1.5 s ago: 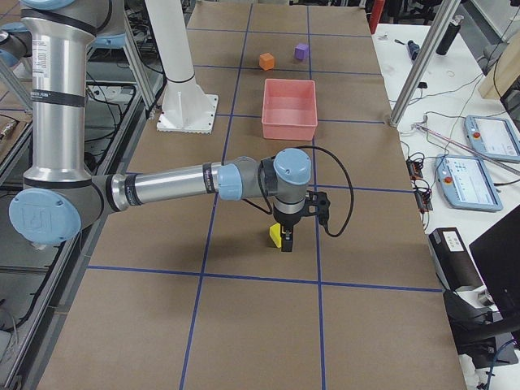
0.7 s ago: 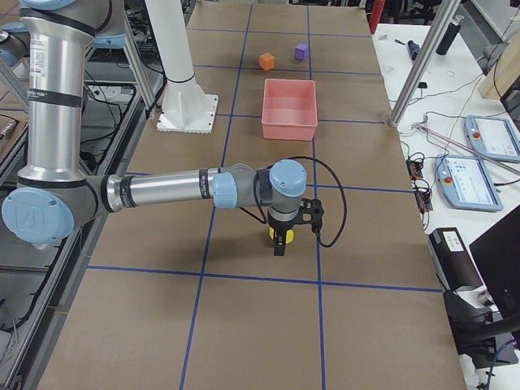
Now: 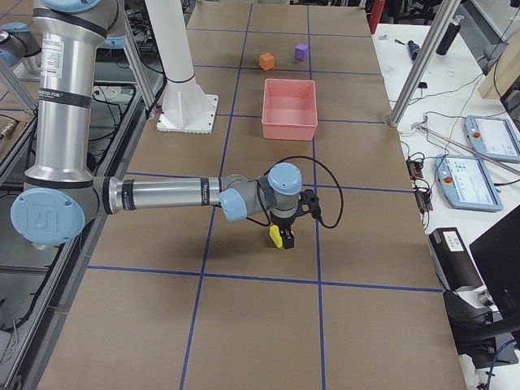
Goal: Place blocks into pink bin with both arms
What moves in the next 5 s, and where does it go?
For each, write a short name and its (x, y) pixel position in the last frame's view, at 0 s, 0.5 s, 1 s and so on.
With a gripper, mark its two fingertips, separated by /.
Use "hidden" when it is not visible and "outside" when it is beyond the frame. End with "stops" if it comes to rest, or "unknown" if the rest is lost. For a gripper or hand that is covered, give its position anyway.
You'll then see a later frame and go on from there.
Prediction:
yellow block: (280, 236) (280, 236) (280, 236) (282, 232) (285, 225) (288, 217) (295, 189) (302, 143) (291, 128) (280, 114) (279, 112)
robot's left gripper: outside outside/(295, 0) outside/(295, 0) outside/(295, 1) outside/(295, 1) (298, 3)/(298, 9) (295, 30)/(293, 36) (287, 42)/(279, 46) (283, 47)/(271, 51) (277, 51)/(265, 54) (275, 53)/(262, 57)
robot's right gripper: (279, 220)/(286, 244) (274, 224)/(285, 244) (270, 222)/(283, 242) (275, 218)/(288, 237) (277, 224)/(290, 242) (279, 224)/(287, 237) (297, 181)/(303, 195) (302, 127)/(303, 140) (286, 102)/(285, 113) (278, 103)/(276, 114) (281, 97)/(278, 113)

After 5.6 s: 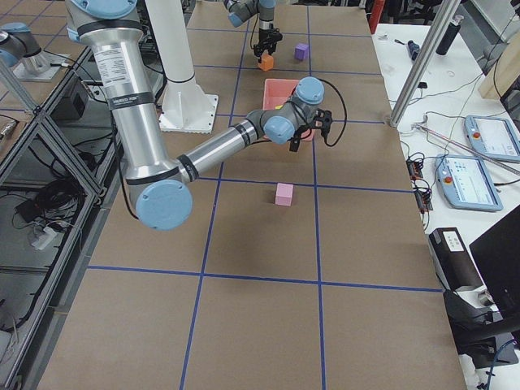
pink block: (284, 194) (284, 194) (284, 194) (284, 194) (284, 194) (284, 192) (288, 174) (294, 139) (300, 110) (298, 115) (297, 120)
orange block: (266, 62) (275, 57) (284, 53) (284, 69) (282, 90) (280, 101) stops
robot's left gripper: (272, 55)/(261, 59) (270, 53)/(263, 54) (285, 47)/(278, 48) (296, 56)/(290, 58) (291, 75)/(285, 77) (297, 67)/(288, 72) (309, 42)/(300, 49) (317, 26)/(307, 34) (315, 28)/(307, 36) (314, 31)/(308, 39) (310, 38)/(306, 46)
robot's right gripper: (296, 124)/(292, 144) (287, 170)/(287, 191) (282, 184)/(280, 204) (284, 182)/(282, 201) (289, 182)/(287, 201) (287, 181)/(285, 199) (290, 170)/(289, 182) (303, 132)/(302, 144) (303, 99)/(301, 109) (296, 99)/(294, 108) (294, 100)/(291, 113)

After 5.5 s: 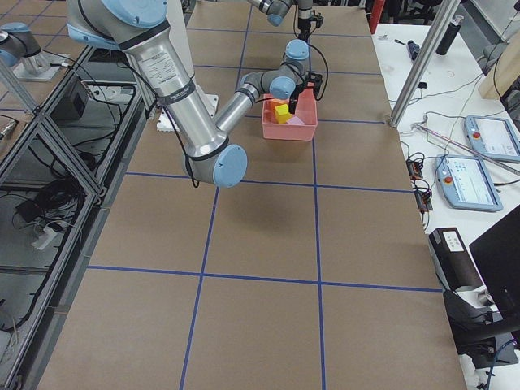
purple block: hidden (301, 54) (307, 56) (303, 67) (298, 81) (299, 91) (301, 101) (301, 106) stops
robot's left gripper: (308, 41)/(304, 48) (306, 46)/(302, 51) (309, 51)/(307, 54) (305, 61)/(307, 62) (296, 83)/(299, 85) (301, 84)/(303, 87) (303, 58)/(304, 62) (299, 23)/(296, 29) outside/(298, 4) outside outside
robot's right gripper: (297, 96)/(293, 113) (308, 111)/(304, 130) (300, 148)/(299, 169) (295, 164)/(294, 185) (294, 167)/(293, 189) (293, 170)/(292, 191) (292, 178)/(293, 200) (288, 205)/(290, 230) (281, 231)/(281, 258) (287, 230)/(287, 256) (287, 232)/(286, 259)

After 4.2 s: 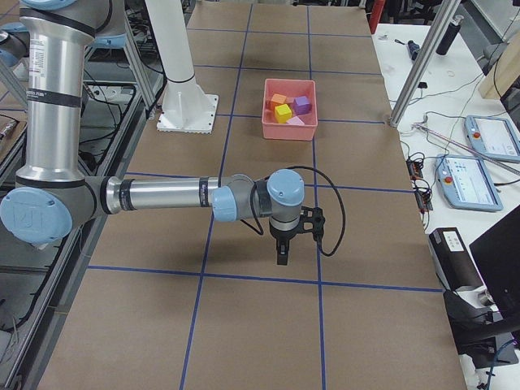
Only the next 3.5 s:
robot's right gripper: (283, 233)/(283, 259) (288, 230)/(288, 256) (286, 234)/(285, 261) (286, 236)/(284, 263) (287, 237)/(286, 264) (285, 242)/(283, 269) stops

